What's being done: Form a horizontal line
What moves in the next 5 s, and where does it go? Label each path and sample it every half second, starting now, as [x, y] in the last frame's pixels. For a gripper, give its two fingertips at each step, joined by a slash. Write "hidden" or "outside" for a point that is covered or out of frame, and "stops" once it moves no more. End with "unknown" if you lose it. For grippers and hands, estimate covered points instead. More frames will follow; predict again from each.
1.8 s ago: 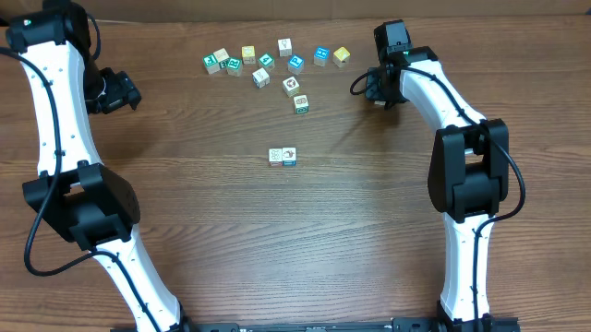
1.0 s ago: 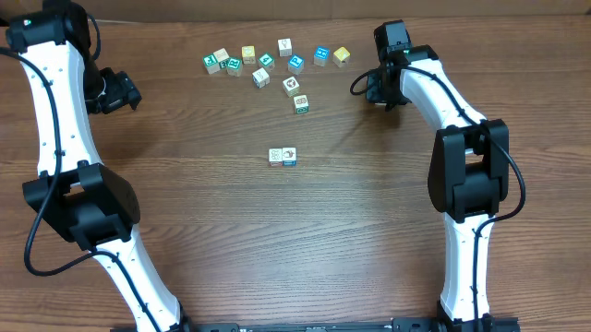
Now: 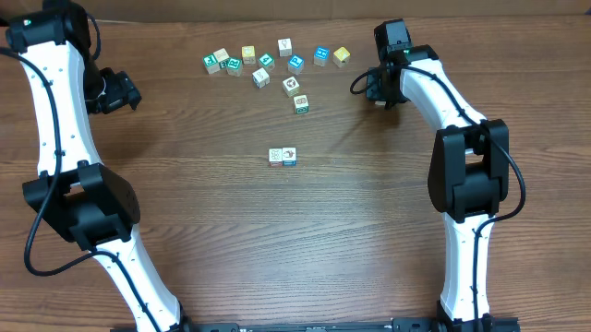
green letter L block: [380, 99] [380, 99] [383, 95] [373, 99] [355, 109] [337, 120] hidden hidden hidden hidden hidden
robot's right gripper: [378, 92]/[392, 92] [379, 92]/[392, 92] [381, 92]/[391, 92] [398, 62]/[409, 63] [373, 82]/[384, 82] [334, 115]/[344, 115] [325, 142]/[335, 143] [318, 147]/[327, 147] [318, 151]/[330, 151] [316, 151]/[331, 151] [307, 147]/[346, 147]

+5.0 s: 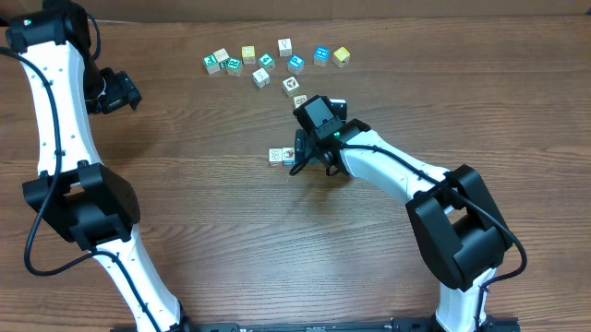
robot's right gripper: [307, 147]/[346, 147] [321, 150]/[337, 150] [323, 150]/[335, 150] [324, 150]/[334, 150] [320, 150]/[337, 150] [322, 151]/[336, 150] [323, 151]/[336, 151] [324, 151]/[334, 151] [318, 151]/[328, 151] [313, 152]/[323, 152] [311, 152]/[321, 152]

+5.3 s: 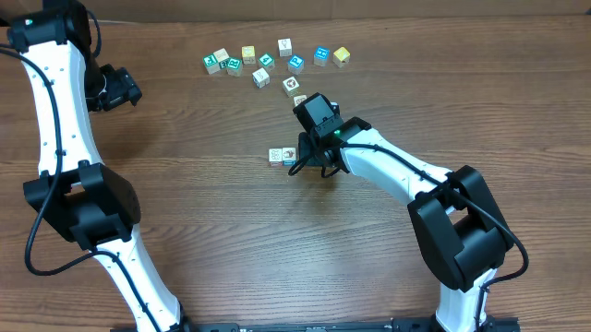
robot's right gripper: [310, 152]/[320, 152] [305, 152]/[322, 152] [313, 134]/[333, 135] [336, 145]/[336, 145] [334, 146]/[334, 146] [329, 153]/[329, 153] [327, 156]/[327, 156] [325, 157]/[325, 157] [322, 158]/[322, 158] [317, 157]/[317, 157] [316, 155]/[316, 155]

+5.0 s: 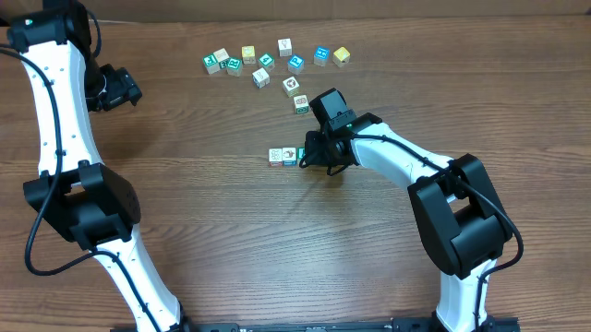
robot's right gripper: [316, 155]/[316, 155] [315, 155]/[315, 155] [314, 156]/[314, 156] [314, 156]/[314, 156] [315, 155]/[315, 155] [318, 154]/[318, 154] [332, 139]/[333, 139] [333, 96]/[338, 96] [312, 76]/[348, 69] [298, 74]/[335, 67] [298, 87]/[320, 83]

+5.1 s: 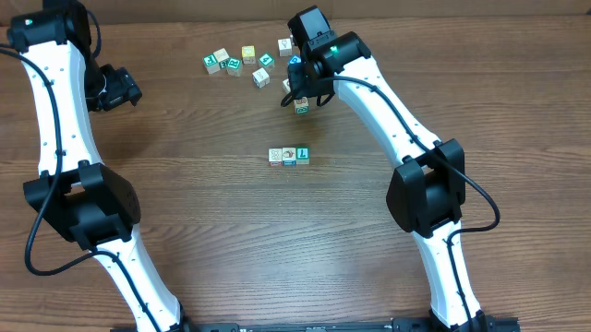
white picture block with green side: [301, 104] [301, 104] hidden hidden hidden hidden hidden hidden hidden [325, 155] [325, 155]
robot's right gripper: [297, 86]/[317, 82] [294, 93]/[314, 89] [296, 104]/[315, 100] [299, 102]/[310, 99] [311, 107]/[319, 105] [330, 91]/[339, 90] [333, 132]/[341, 132] [330, 147]/[337, 148] [324, 150]/[331, 150] [321, 151]/[334, 152] [318, 145]/[333, 145]

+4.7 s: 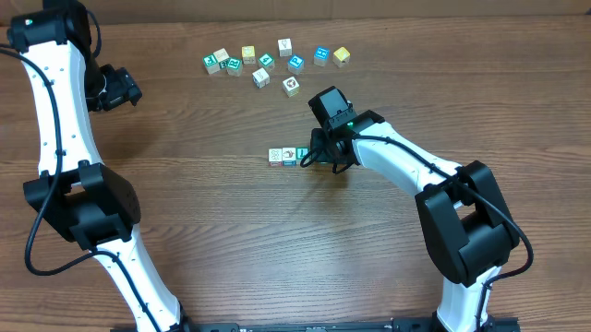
robot's right gripper: [320, 150]/[335, 151] [320, 139]/[335, 139] [343, 134]/[348, 135] [341, 147]/[341, 147] [339, 152]/[339, 152] [337, 152]/[337, 152] [336, 153]/[336, 153] [338, 152]/[338, 152] [337, 154]/[337, 154] stops

